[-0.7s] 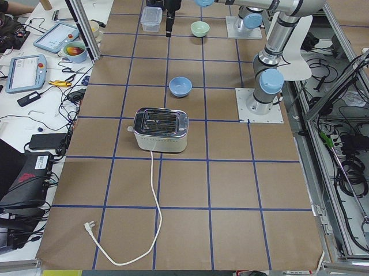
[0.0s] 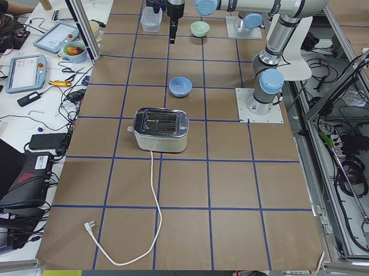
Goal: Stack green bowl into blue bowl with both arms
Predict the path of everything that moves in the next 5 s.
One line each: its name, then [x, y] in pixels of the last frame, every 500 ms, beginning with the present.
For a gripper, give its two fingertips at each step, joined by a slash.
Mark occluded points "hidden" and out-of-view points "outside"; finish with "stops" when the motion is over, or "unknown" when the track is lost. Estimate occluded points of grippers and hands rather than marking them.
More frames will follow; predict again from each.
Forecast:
blue bowl: [180, 87] [180, 87] [180, 87] [179, 86] [177, 85] [176, 68] [176, 53] [181, 54] stops
left gripper: [172, 44]/[172, 40] [176, 62]/[176, 57] [178, 74]/[179, 70] [178, 76]/[178, 72] [177, 78]/[178, 75] [175, 62]/[176, 59] [174, 46]/[175, 43] [179, 48]/[179, 45] [174, 48]/[175, 45] [170, 49]/[170, 45] [166, 49]/[166, 45]

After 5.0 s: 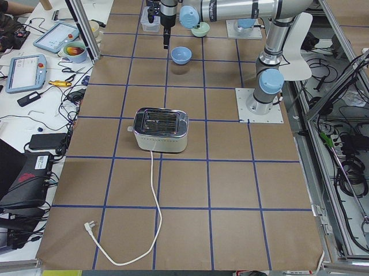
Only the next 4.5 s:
green bowl: [200, 29] [194, 28] [187, 31] [180, 42] [179, 48] [181, 53] stops
left gripper: [165, 49]/[166, 45] [168, 50]/[168, 46] [170, 50]/[170, 46] [173, 50]/[174, 46] [176, 51]/[176, 47] [178, 52]/[178, 48] [178, 52]/[178, 48] [175, 50]/[175, 46] stops
right gripper: [198, 26]/[198, 22] [193, 24]/[193, 21] [187, 27]/[187, 24] [180, 37]/[180, 34] [179, 43]/[179, 40] [180, 47]/[180, 44] [180, 47]/[180, 43] outside outside outside

